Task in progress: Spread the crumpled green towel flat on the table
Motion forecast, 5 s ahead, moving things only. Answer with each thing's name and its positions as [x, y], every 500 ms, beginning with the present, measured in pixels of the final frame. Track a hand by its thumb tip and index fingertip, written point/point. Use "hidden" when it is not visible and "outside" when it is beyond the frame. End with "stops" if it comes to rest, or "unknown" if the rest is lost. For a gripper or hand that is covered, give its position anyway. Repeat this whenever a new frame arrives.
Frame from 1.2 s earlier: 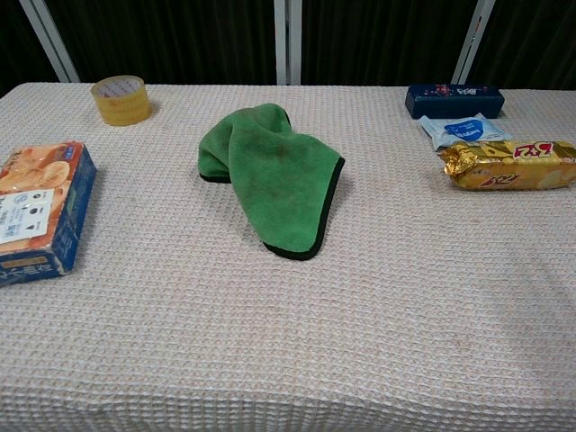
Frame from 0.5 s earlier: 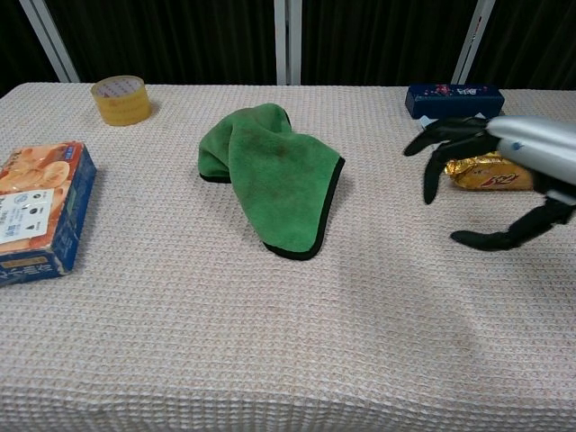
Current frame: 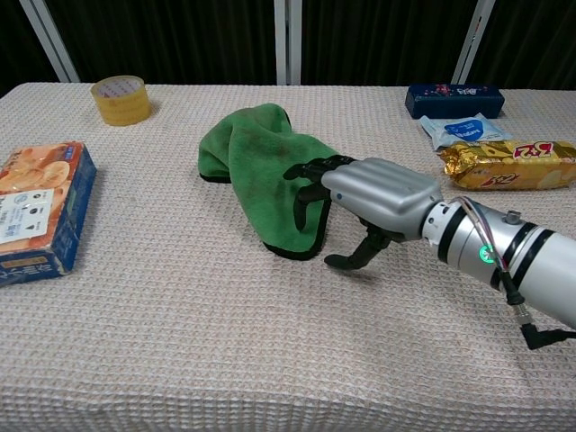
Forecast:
green towel with black trim: [273, 176] [269, 175] [267, 161] [263, 113] [255, 69] [237, 59] [215, 59] [213, 62] [210, 63] [216, 64] [227, 67]
left robot hand: outside outside outside [41, 139]/[30, 68] [93, 131]/[71, 80] [150, 133]/[121, 93] [181, 143]/[152, 103] [180, 146]/[148, 112] [173, 136]/[153, 116] [157, 126]/[149, 112] [137, 121]/[134, 104]
right robot hand: [325, 260]/[300, 229] [303, 249]/[286, 229] [289, 199]/[283, 182] outside outside outside outside outside outside outside outside

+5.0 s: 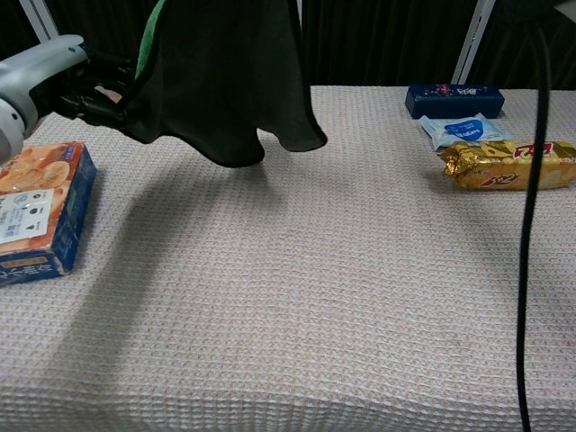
green towel with black trim: [227, 67] [234, 62] [231, 48] [241, 105] [252, 191] [248, 210] [246, 222] [246, 222] [246, 223] [244, 226] [242, 229]
left robot hand: [137, 121]/[134, 104] [117, 59]/[119, 44] [113, 23]/[115, 5] [128, 110]/[131, 89] [141, 225]/[152, 206] [124, 264]/[156, 229] [105, 286]/[146, 232] [106, 283]/[136, 242] [120, 282]/[129, 265] [110, 288]/[122, 269] [71, 273]/[85, 226]
right robot hand: outside outside outside outside [371, 191]/[353, 184] [375, 248]/[338, 220] [397, 251]/[330, 177] [421, 200]/[357, 97] [428, 186]/[370, 80] [429, 195]/[371, 89] [442, 188]/[388, 91]

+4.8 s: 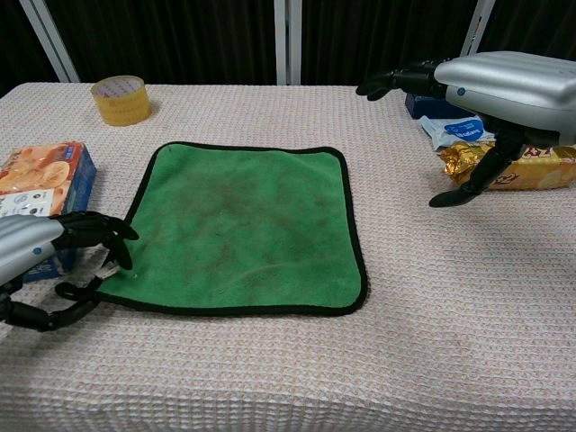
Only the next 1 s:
left robot hand: [98, 299]/[128, 268] [30, 233]/[22, 163] outside
right robot hand: [429, 204]/[370, 99] [460, 163]/[416, 78] outside

